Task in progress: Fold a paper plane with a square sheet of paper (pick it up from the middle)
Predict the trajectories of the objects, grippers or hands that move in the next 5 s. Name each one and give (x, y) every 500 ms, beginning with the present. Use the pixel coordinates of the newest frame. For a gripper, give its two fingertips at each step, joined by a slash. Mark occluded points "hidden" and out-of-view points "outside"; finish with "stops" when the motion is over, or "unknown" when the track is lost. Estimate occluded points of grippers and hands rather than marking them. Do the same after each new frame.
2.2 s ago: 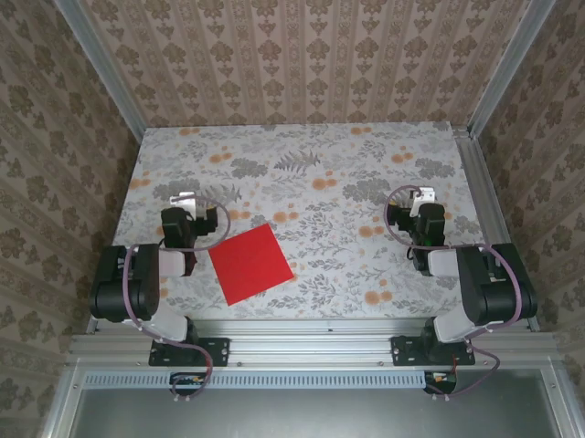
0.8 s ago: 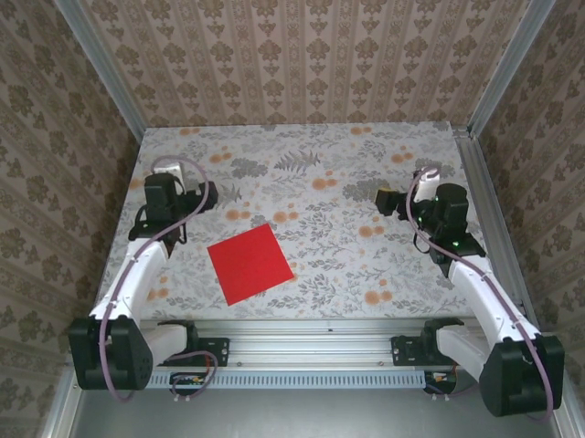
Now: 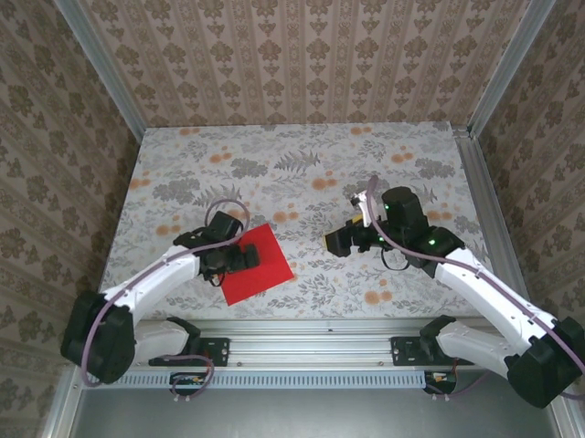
red paper sheet: (250, 263) (258, 256) (287, 244) (316, 237) stops
robot's left gripper: (220, 269)/(251, 261) (229, 266)/(260, 259) (264, 245)/(294, 244) (295, 236)/(325, 239) (278, 228)/(309, 228) (254, 224)/(282, 221) (243, 224)/(270, 219) (241, 226)/(267, 219) (242, 227)/(267, 220) stops
robot's right gripper: (324, 238)/(346, 225) (321, 236)/(345, 223) (332, 234)/(358, 223) (351, 237)/(379, 232) (340, 240)/(369, 239) (312, 238)/(343, 237) (305, 236)/(337, 235) (306, 239)/(337, 237) (306, 238)/(334, 237) (306, 236)/(331, 236) (312, 237)/(329, 236)

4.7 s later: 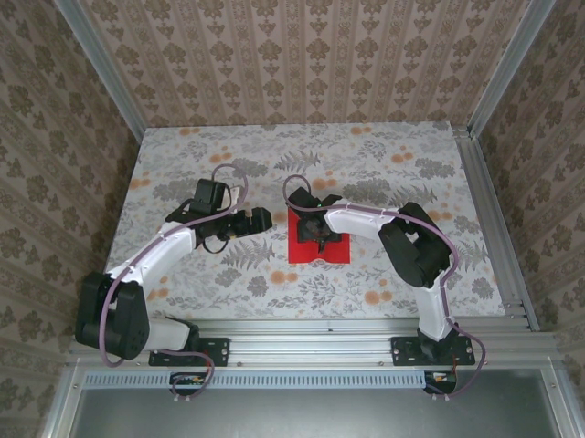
robot's left gripper: (244, 229)/(269, 223) (245, 230)/(270, 223) (240, 230)/(265, 222) (241, 221)/(265, 212) (266, 229)/(287, 221) (287, 233)/(303, 228) (298, 242)/(305, 240) (306, 247)/(309, 246) stops
robot's right gripper: (307, 236)/(330, 235) (315, 236)/(327, 235) (309, 222)/(316, 222) (310, 221)/(316, 223) (315, 229)/(321, 232) (320, 239)/(325, 242) (320, 239)/(325, 242) (319, 238)/(325, 242) (320, 239)/(331, 244) (322, 234)/(334, 238) (324, 237)/(333, 239)

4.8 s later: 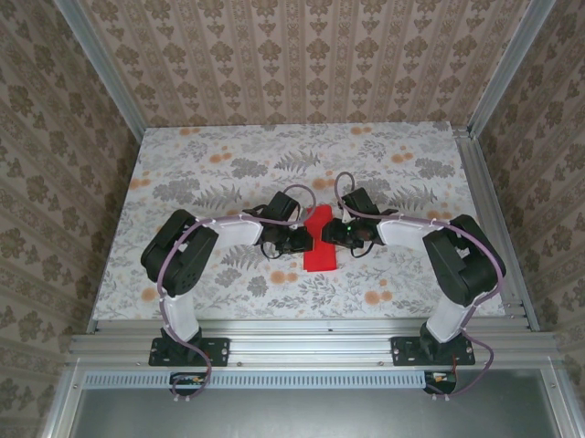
robot's left gripper: (307, 249)/(311, 248) (308, 245)/(312, 245) (305, 241)/(309, 241) (303, 241)/(307, 240) (299, 238)/(303, 237) (298, 237)/(302, 236) (308, 234)/(312, 234) (310, 238)/(314, 238) (311, 239)/(315, 238) stops

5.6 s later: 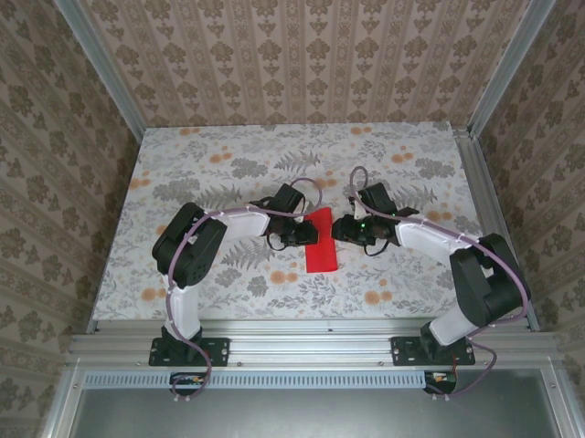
robot's right gripper: (332, 235)/(342, 237) (323, 239)/(328, 241) (324, 242)/(328, 243) (325, 241)/(330, 242) (323, 231)/(328, 233) (332, 225)/(336, 226) (330, 218)/(335, 220) (330, 215)/(335, 217) (336, 211)/(340, 212) (332, 225)/(336, 226) (330, 242)/(334, 243)

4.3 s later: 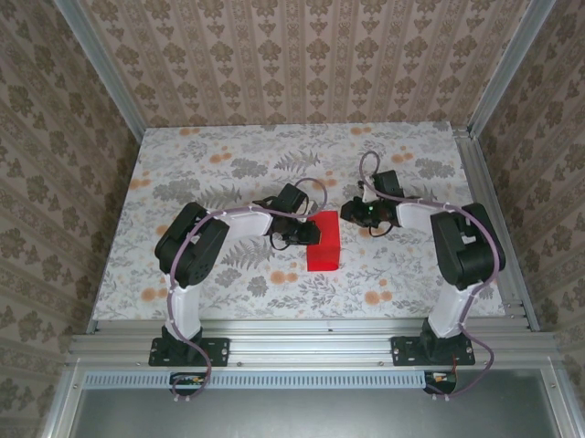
robot's right gripper: (339, 215)/(344, 217) (328, 235)/(332, 237) (332, 247)/(337, 248) (329, 247)/(334, 248) (328, 252)/(332, 253) (334, 265)/(338, 266) (328, 255)/(333, 256) (327, 265)/(332, 266) (335, 276)/(340, 277) (328, 242)/(333, 244) (329, 231)/(332, 233)

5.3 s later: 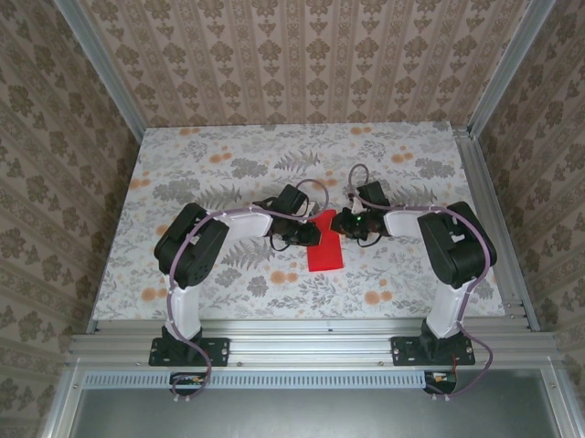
robot's left gripper: (312, 243)/(316, 243) (312, 242)/(316, 243) (312, 242)/(316, 243) (312, 243)/(316, 243) (311, 243)/(315, 243) (309, 243)/(315, 244) (298, 244)/(311, 246) (288, 256)/(303, 256) (301, 257)/(314, 257) (301, 257)/(309, 258) (301, 258)/(308, 259)
robot's right gripper: (332, 227)/(335, 229) (332, 218)/(336, 220) (328, 216)/(332, 217) (340, 212)/(345, 215) (343, 241)/(352, 244) (334, 249)/(343, 252) (329, 248)/(336, 250) (329, 253)/(336, 255) (330, 255)/(339, 257) (329, 256)/(338, 259) (324, 253)/(332, 256)

